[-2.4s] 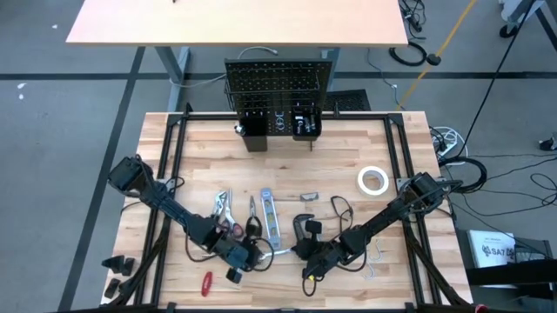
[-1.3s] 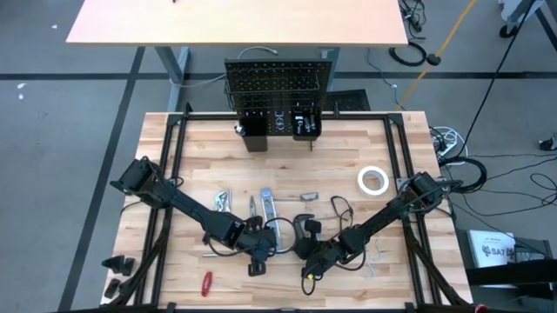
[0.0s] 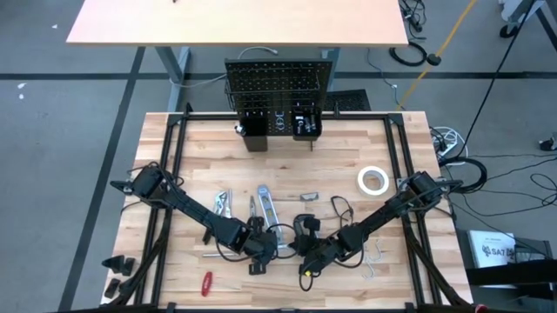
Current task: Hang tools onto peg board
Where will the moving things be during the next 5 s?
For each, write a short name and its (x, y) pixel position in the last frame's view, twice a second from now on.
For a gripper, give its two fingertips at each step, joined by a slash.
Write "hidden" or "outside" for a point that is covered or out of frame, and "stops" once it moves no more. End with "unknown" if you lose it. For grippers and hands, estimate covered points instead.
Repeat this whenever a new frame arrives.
small silver wrench: (272, 249) (272, 243) (258, 220) (245, 193) (248, 180) (255, 188) (261, 199) (264, 202) (265, 203) (265, 203) (268, 200)
robot's left gripper: (267, 248)/(267, 249) (267, 244)/(267, 245) (261, 223)/(262, 224) (240, 196)/(240, 196) (248, 182)/(249, 183) (256, 192)/(256, 192) (259, 205)/(259, 205) (262, 206)/(262, 206) (261, 208)/(261, 208) (261, 207)/(261, 208) (251, 196)/(252, 206)
robot's right gripper: (292, 245)/(292, 245) (292, 248)/(292, 248) (311, 228)/(311, 226) (321, 212)/(321, 212) (319, 190)/(319, 190) (300, 203)/(300, 203) (275, 209)/(273, 201) (269, 207)/(266, 201) (269, 199)/(266, 193) (269, 197)/(269, 196) (280, 195)/(280, 194)

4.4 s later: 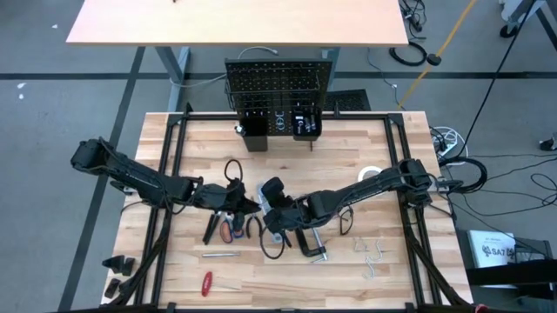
small silver wrench: (265, 203) (267, 200) (269, 196) (259, 189) (255, 184) (254, 180) (250, 162) (251, 139) (254, 129) (255, 125) hidden
robot's left gripper: (261, 207)/(261, 208) (254, 197)/(255, 206) (240, 185)/(241, 198) (244, 180)/(245, 193) (249, 173)/(250, 187) (249, 180)/(249, 180) (248, 159)/(248, 159) (252, 133)/(252, 133) (257, 122)/(257, 122) (256, 120)/(257, 120) (254, 118)/(259, 123)
robot's right gripper: (268, 197)/(268, 196) (278, 196)/(278, 196) (269, 199)/(269, 198) (258, 189)/(258, 189) (255, 187)/(255, 186) (255, 185)/(255, 185) (270, 180)/(271, 168) (296, 179)/(298, 168) (300, 188)/(301, 178) stops

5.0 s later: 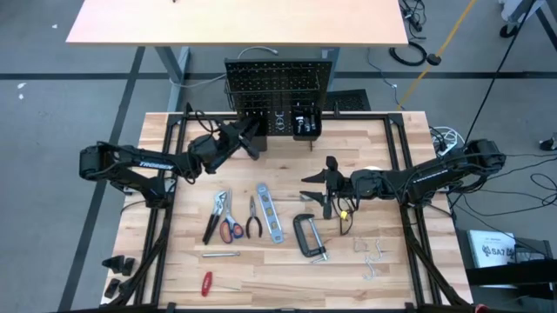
robot's left gripper: (254, 118)/(259, 123) (249, 130)/(254, 137) (245, 174)/(247, 182) (239, 201)/(241, 207) (227, 204)/(231, 209) (228, 206)/(232, 211) (226, 207)/(231, 211) (230, 205)/(235, 210) (230, 205)/(233, 208) (235, 202)/(236, 203) (246, 199)/(246, 200)
robot's right gripper: (300, 191)/(301, 181) (300, 191)/(301, 181) (298, 200)/(298, 189) (282, 212)/(281, 201) (269, 219)/(268, 209) stops

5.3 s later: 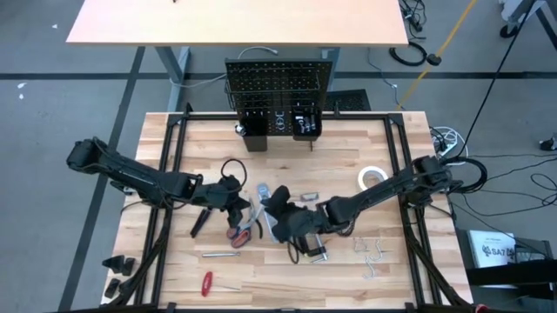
robot's left gripper: (250, 205)/(250, 205) (245, 217)/(245, 218) (248, 218)/(251, 225) (250, 215)/(253, 222) (251, 216)/(254, 224) (249, 216)/(252, 224) (249, 218)/(252, 226) (250, 219)/(252, 224) (250, 219)/(250, 220) (253, 216)/(253, 217) (257, 219)/(257, 220)
robot's right gripper: (265, 208)/(262, 201) (268, 233)/(265, 224) (270, 233)/(267, 223) (270, 233)/(267, 223) (270, 232)/(267, 222) (270, 231)/(267, 222) (270, 231)/(267, 221) (271, 231)/(267, 221) (270, 229)/(267, 219) (267, 216)/(264, 208) (268, 213)/(265, 205)

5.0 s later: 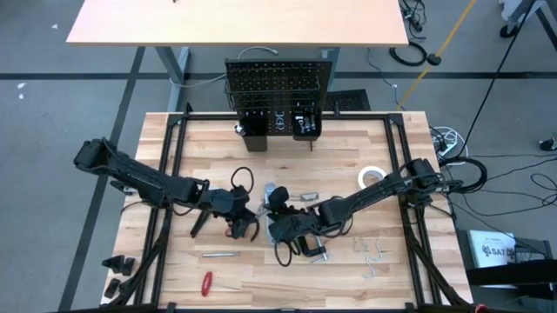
red and blue scissors: (248, 220) (247, 219) (251, 208) (256, 195) (261, 183) (263, 177) (262, 177) (261, 177) (261, 177) (261, 176) (246, 153)
robot's left gripper: (257, 219)/(257, 220) (258, 219)/(258, 221) (253, 202)/(253, 209) (230, 185)/(230, 194) (229, 186)/(228, 194) (258, 183)/(259, 192) (266, 180)/(267, 189) (264, 169)/(266, 177) (262, 169)/(264, 176) (262, 172)/(263, 173) (252, 151)/(252, 151)
robot's right gripper: (268, 213)/(265, 205) (267, 209)/(266, 209) (277, 212)/(277, 212) (282, 200)/(282, 200) (280, 189)/(280, 189) (280, 186)/(280, 186) (279, 184)/(279, 184) (279, 185)/(279, 185) (279, 185)/(279, 185) (279, 184)/(280, 178) (298, 188)/(301, 176)

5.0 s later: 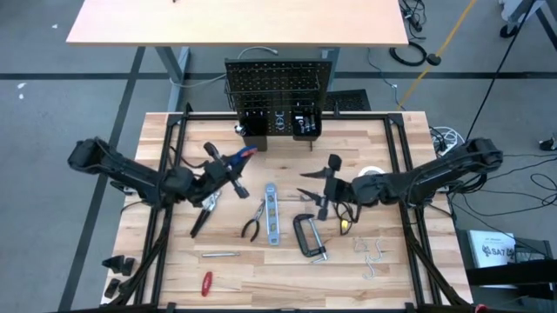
red and blue scissors: (246, 153) (229, 133) (210, 114) (215, 105) (233, 107) (238, 112) (254, 120) stops
robot's left gripper: (252, 151)/(252, 151) (228, 126)/(228, 126) (200, 109)/(200, 109) (210, 99)/(210, 100) (232, 101)/(233, 101) (238, 106)/(239, 107) (238, 110)/(243, 114) (223, 104)/(228, 109) (223, 146)/(227, 152) (234, 186)/(236, 193) (242, 212)/(244, 219)
robot's right gripper: (298, 188)/(301, 176) (297, 197)/(300, 186) (297, 199)/(300, 188) (297, 199)/(299, 188) (297, 198)/(299, 187) (297, 198)/(299, 187) (297, 198)/(299, 187) (297, 198)/(299, 187) (295, 200)/(297, 189) (293, 200)/(296, 189) (289, 208)/(291, 197)

